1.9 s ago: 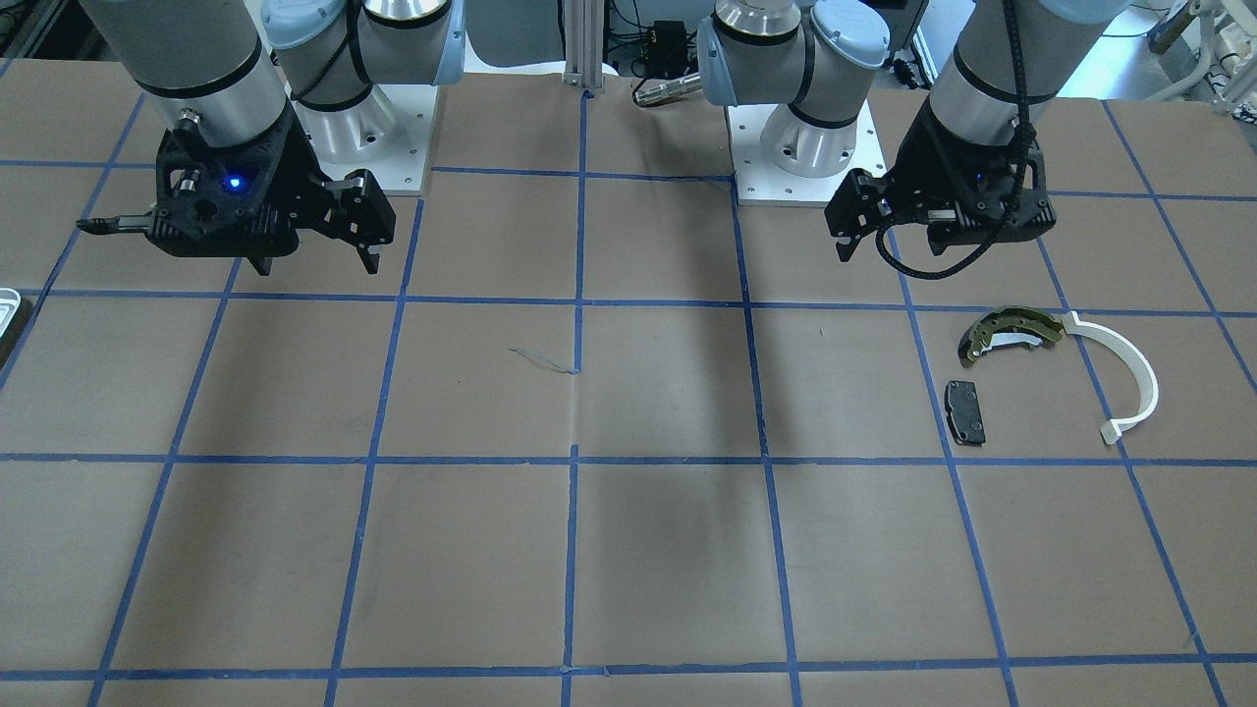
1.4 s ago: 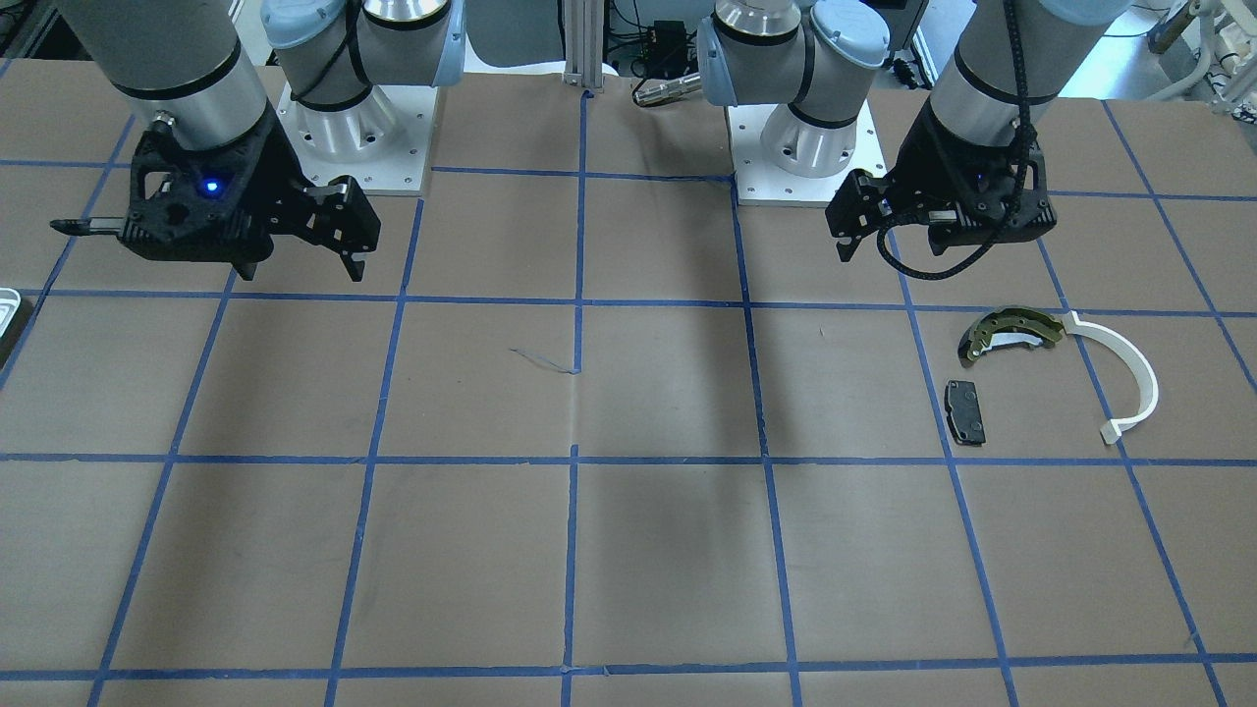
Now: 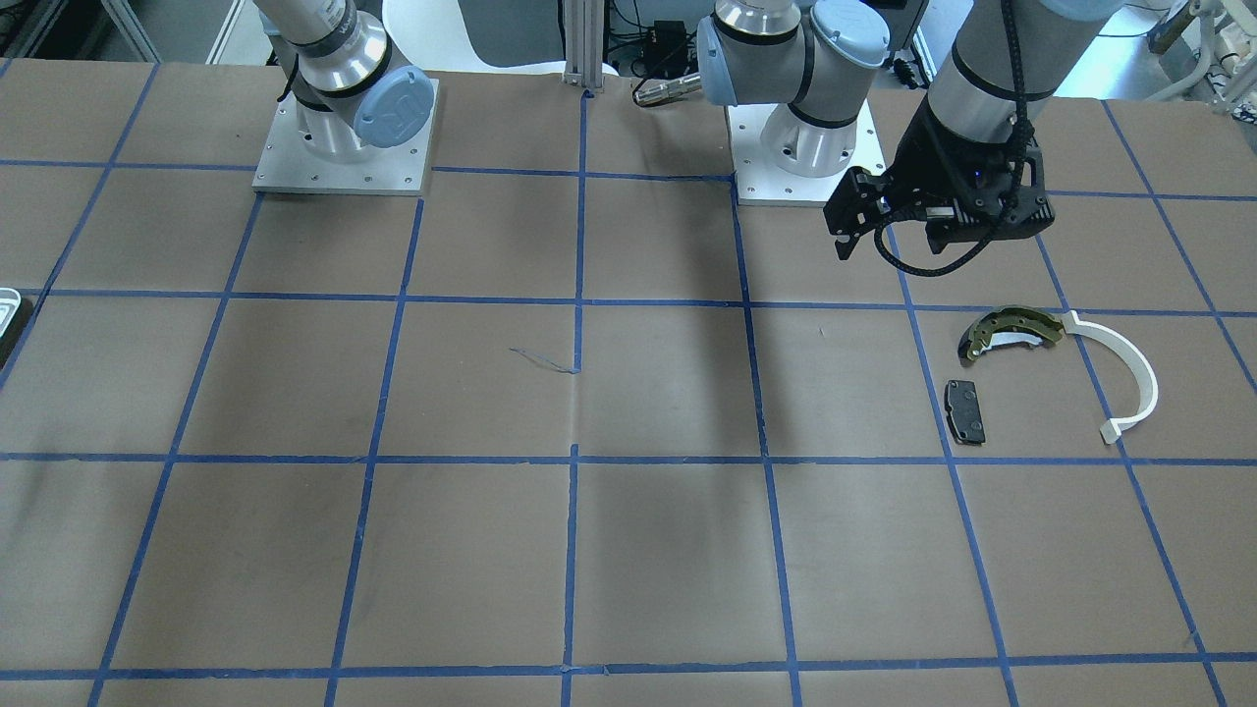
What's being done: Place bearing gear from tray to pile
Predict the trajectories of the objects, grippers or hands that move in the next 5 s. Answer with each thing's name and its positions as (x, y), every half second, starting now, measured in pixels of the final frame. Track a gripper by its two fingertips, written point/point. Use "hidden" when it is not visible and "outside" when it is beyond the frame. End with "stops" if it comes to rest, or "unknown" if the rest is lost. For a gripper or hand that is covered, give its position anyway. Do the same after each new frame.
robot's left gripper: (927, 250)/(843, 255) (927, 250)/(843, 256) (927, 251)/(843, 256) (930, 249)/(846, 254) (932, 247)/(848, 253) (936, 243)/(852, 249) (945, 252)/(859, 258) (951, 254)/(863, 260) (959, 241)/(869, 247) (947, 272)/(859, 277) (934, 283)/(844, 278)
robot's right gripper: outside outside outside outside outside outside outside outside (20, 396)/outside (318, 409)/(298, 404) (593, 394)/(576, 388)

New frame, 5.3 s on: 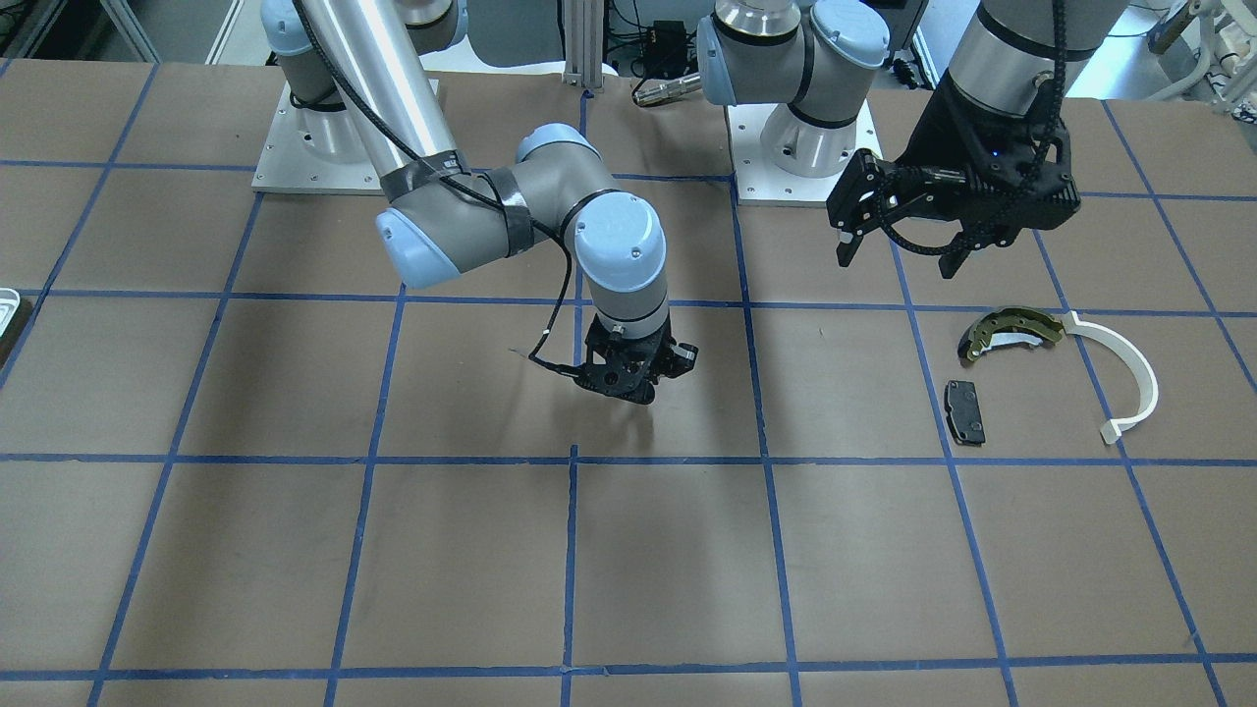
robot's left gripper: (936, 273)/(843, 262) (934, 246)/(844, 234) (912, 266)/(827, 255) (819, 344)/(742, 332) (729, 362)/(659, 347) (701, 389)/(633, 372) (697, 401)/(641, 387) (692, 404)/(641, 392) (685, 403)/(636, 391) (680, 404)/(637, 392) (667, 403)/(651, 399)
robot's right gripper: (654, 375)/(637, 371) (654, 390)/(600, 382) (449, 404)/(370, 405) (178, 384)/(90, 384) outside outside outside outside outside outside outside

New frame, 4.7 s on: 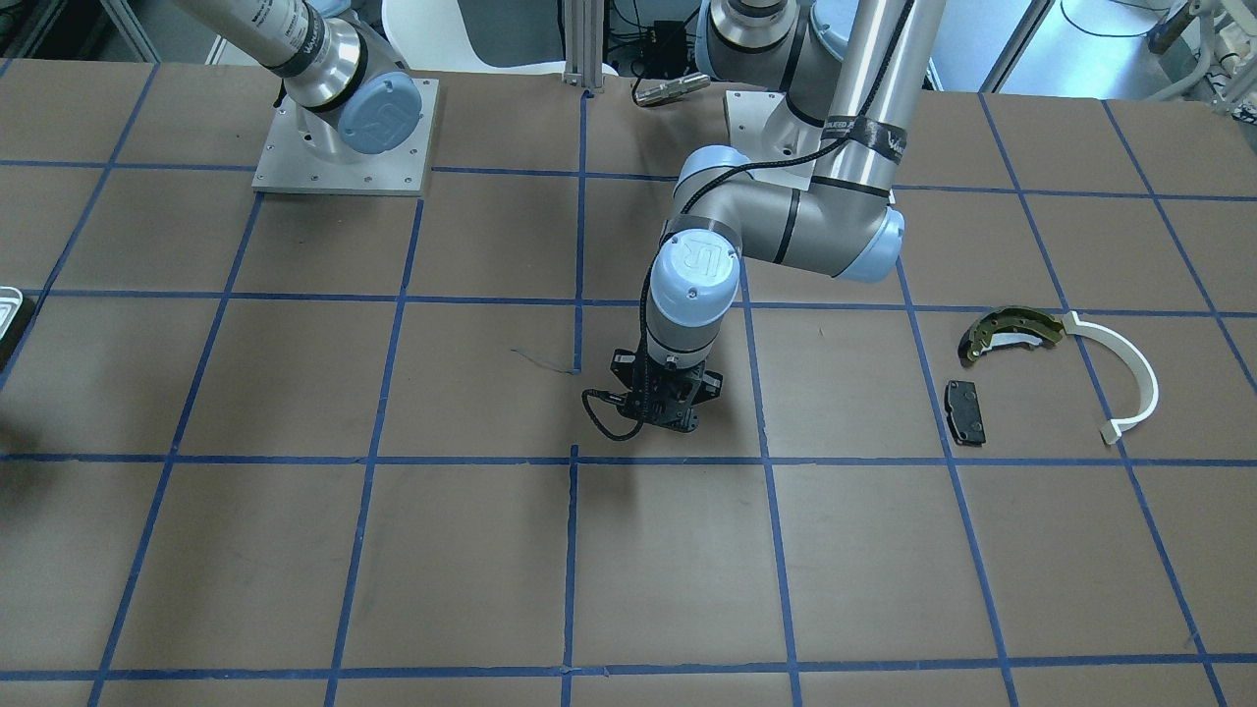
robot's left gripper: (672, 403)/(645, 396) (673, 407)/(657, 402) (781, 432)/(762, 430) (979, 427)/(961, 426) (1054, 399)/(1038, 399) (1019, 392)/(1004, 391) (1017, 397)/(1002, 396) (1024, 401)/(1001, 400) (1051, 402)/(991, 399) (986, 421)/(914, 418) (834, 416)/(759, 406)
robot's right gripper: outside outside (204, 391)/(183, 389) (423, 357)/(403, 356) (605, 352)/(588, 352) (644, 360)/(621, 358) (613, 369)/(546, 365) (454, 337)/(370, 336) (387, 267)/(285, 264) (374, 275)/(269, 273) (373, 268)/(267, 268)

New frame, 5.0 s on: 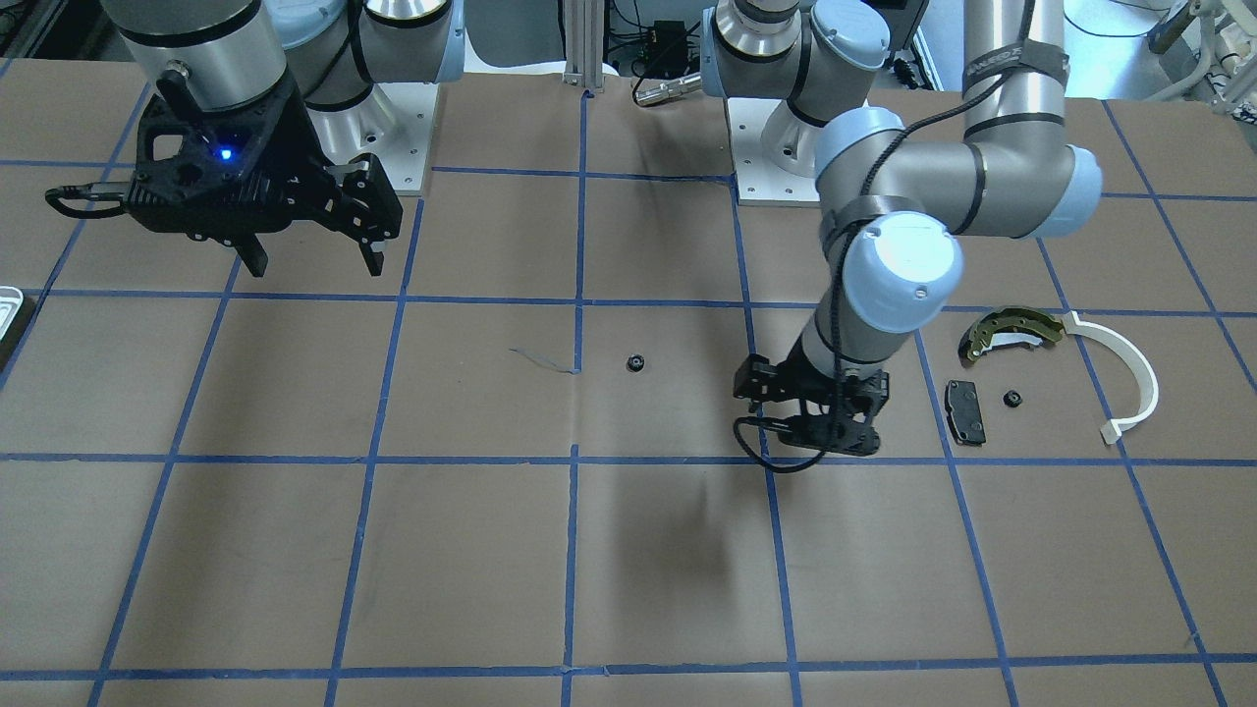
robot's left gripper: (831, 416)/(757, 405) (721, 397)/(650, 383) (689, 395)/(624, 380) (669, 387)/(610, 371) (666, 379)/(612, 365) (662, 377)/(618, 365) (645, 373)/(635, 370) (647, 373)/(638, 370) (711, 402)/(700, 400) (884, 442)/(873, 442) (1041, 430)/(1031, 430)
robot's right gripper: (373, 267)/(267, 267) (353, 258)/(246, 256) (348, 256)/(243, 253) stops

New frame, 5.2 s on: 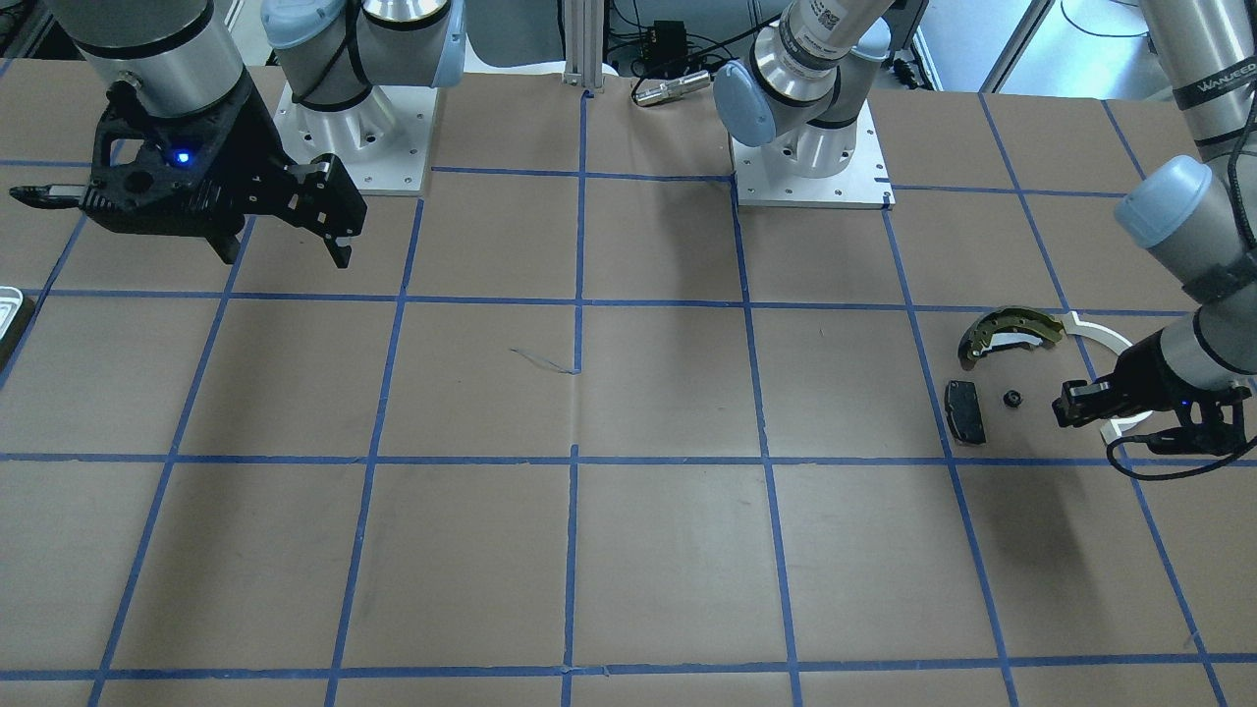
robot's left gripper: (1064, 422)/(1054, 422) (1063, 417)/(1054, 417) (1054, 415)/(1045, 414) (1042, 410)/(1033, 410) (1059, 411)/(1025, 409) (1100, 409)/(1046, 408) (1087, 413)/(1021, 413) (970, 377)/(887, 375) (911, 312)/(820, 302) (900, 302)/(810, 290) (888, 293)/(798, 280)

